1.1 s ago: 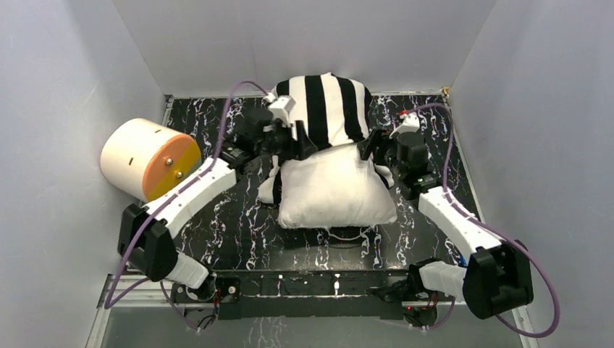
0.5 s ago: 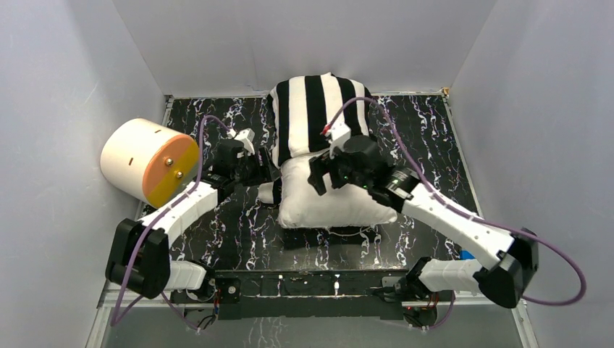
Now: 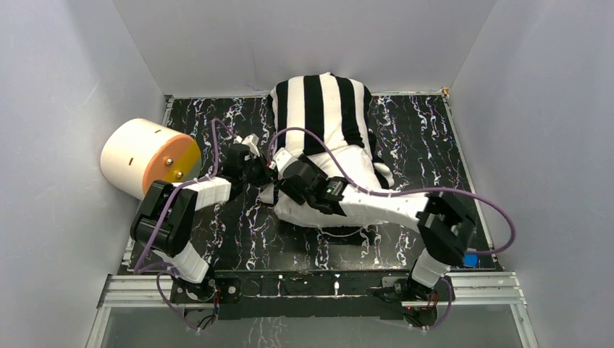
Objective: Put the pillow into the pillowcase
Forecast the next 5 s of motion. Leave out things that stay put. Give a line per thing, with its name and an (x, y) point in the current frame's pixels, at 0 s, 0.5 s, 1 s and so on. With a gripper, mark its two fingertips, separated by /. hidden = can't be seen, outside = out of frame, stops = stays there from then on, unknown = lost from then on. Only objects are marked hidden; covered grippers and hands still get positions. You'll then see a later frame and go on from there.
white pillow: (330, 160) (321, 149) (313, 144) (315, 150) (317, 153) (317, 153) (314, 153) (306, 155) (298, 156) stops
black-and-white striped pillowcase: (321, 129) (310, 125) (299, 123) (299, 124) (299, 125) (299, 125) (297, 125) (288, 126) (279, 127) (272, 127) (273, 126)
robot's left gripper: (279, 176)/(280, 175) (275, 176)/(276, 176) (269, 179)/(271, 178) (262, 181)/(274, 178) (280, 123)/(297, 133) (327, 131)/(338, 148) (345, 132)/(346, 134) (348, 155)/(349, 156) (343, 150)/(345, 151) (323, 147)/(340, 167) (325, 169)/(339, 193)
robot's right gripper: (299, 186)/(312, 171) (297, 139)/(297, 139) (292, 135)/(294, 134) (314, 163)/(336, 160) (347, 167)/(366, 180) (351, 173)/(363, 189) (348, 173)/(356, 187) (340, 150)/(342, 152) (335, 143)/(337, 144) (346, 151)/(363, 153) (377, 144)/(398, 151)

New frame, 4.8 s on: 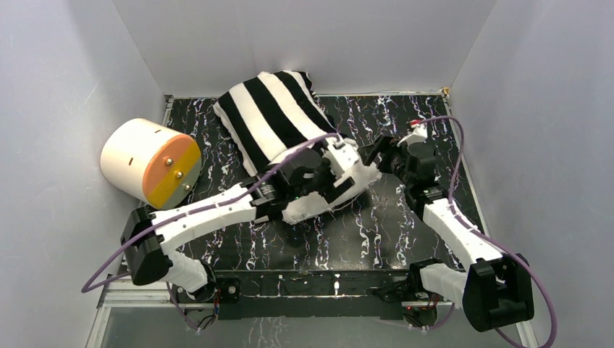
white pillow: (299, 154) (297, 147) (307, 125) (313, 113) (314, 114) (318, 121) (319, 127) (325, 125) (323, 121) (319, 125) (319, 134)
black-and-white striped pillowcase: (273, 126) (273, 126) (275, 123) (276, 122) (276, 122) (292, 134) (299, 140) (298, 128) (292, 118) (293, 118) (302, 123)
robot's left gripper: (328, 157)/(345, 182) (330, 171)/(331, 173) (327, 96)/(330, 98) (328, 100)/(331, 102) (326, 99)/(330, 101) (304, 105)/(308, 106) (300, 117)/(303, 118) (314, 114)/(341, 133) (326, 136)/(332, 139) (318, 132)/(323, 134) (312, 129)/(318, 131)
robot's right gripper: (360, 148)/(381, 153) (379, 146)/(399, 154) (384, 159)/(396, 168) (342, 160)/(349, 172) (316, 149)/(316, 150) (343, 154)/(343, 154) (342, 161)/(342, 161) (338, 142)/(338, 142) (338, 129)/(338, 129) (343, 138)/(343, 138) (345, 139)/(345, 139)

